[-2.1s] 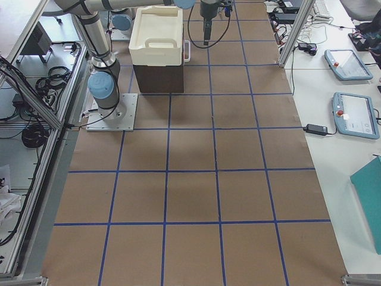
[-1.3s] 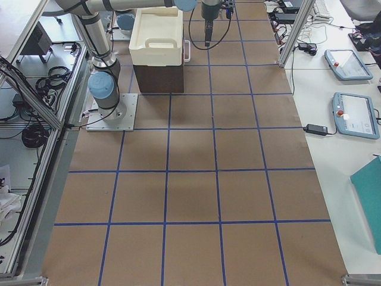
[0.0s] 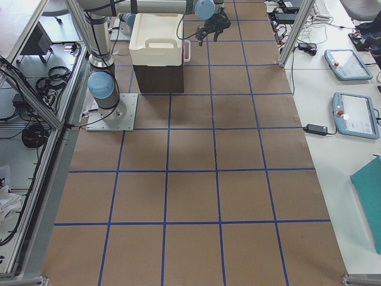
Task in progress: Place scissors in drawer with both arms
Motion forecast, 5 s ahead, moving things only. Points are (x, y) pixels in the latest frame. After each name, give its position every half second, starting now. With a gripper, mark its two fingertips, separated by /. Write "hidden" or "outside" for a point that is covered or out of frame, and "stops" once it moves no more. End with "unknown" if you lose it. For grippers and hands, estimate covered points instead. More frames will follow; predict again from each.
robot's left gripper: outside (221, 1)/(210, 3) (222, 6)/(211, 6) (224, 7)/(215, 6) (224, 10)/(215, 9) (224, 11)/(215, 11) (223, 12)/(215, 12) (222, 12)/(218, 12) (222, 12)/(218, 12) (223, 10)/(219, 11) (223, 9)/(219, 9)
robot's right gripper: (214, 42)/(200, 46) (212, 47)/(198, 48) (208, 50)/(195, 49) (206, 52)/(193, 49) (203, 53)/(190, 49) (202, 54)/(188, 50) (201, 55)/(187, 50) (201, 56)/(188, 52) (199, 58)/(187, 53) (199, 59)/(187, 54) (206, 56)/(193, 54)

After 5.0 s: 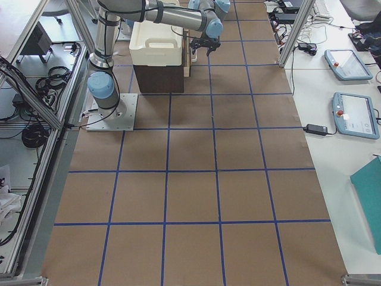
wooden drawer with white handle: (176, 54) (179, 54) (182, 54) (185, 55) (187, 55) (190, 55) (193, 55) (195, 55) (197, 55) (199, 55) (200, 55)
robot's left gripper: (223, 8)/(219, 9) (222, 8)/(218, 8) (222, 8)/(218, 8) (222, 8)/(218, 9) (221, 7)/(216, 8) (218, 3)/(213, 3) outside stops
robot's right gripper: (206, 56)/(193, 54) (210, 55)/(197, 54) (213, 54)/(200, 54) (216, 54)/(203, 54) (219, 54)/(206, 54) (222, 54)/(209, 55) (225, 54)/(212, 55) (227, 55)/(214, 56) (229, 55)/(216, 56) (231, 55)/(219, 56) (232, 49)/(219, 51)

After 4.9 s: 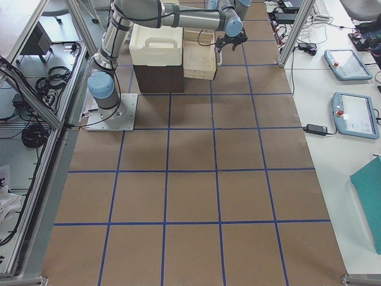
orange-handled scissors: hidden hidden hidden hidden hidden (209, 26) (205, 33) (201, 39) (198, 45) (197, 47) (196, 50)
robot's left gripper: outside outside (212, 4)/(207, 4) (212, 16)/(207, 16) (210, 22)/(205, 22) (211, 26)/(206, 26) (207, 34)/(202, 35) (203, 40)/(198, 40) (200, 44)/(195, 44) (199, 47)/(194, 47) (198, 50)/(193, 50)
robot's right gripper: (232, 51)/(219, 53) (235, 43)/(222, 48) (231, 45)/(223, 54) (222, 39)/(217, 50) (219, 37)/(216, 48) (220, 38)/(218, 49) stops

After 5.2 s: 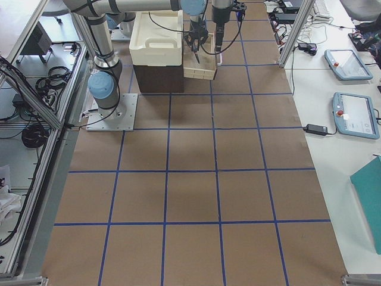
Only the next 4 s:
robot's left gripper: (198, 50)/(192, 51) (197, 51)/(192, 51) (197, 51)/(192, 51) (199, 50)/(191, 50) (204, 41)/(196, 42) (212, 19)/(205, 21) outside/(203, 1) outside outside

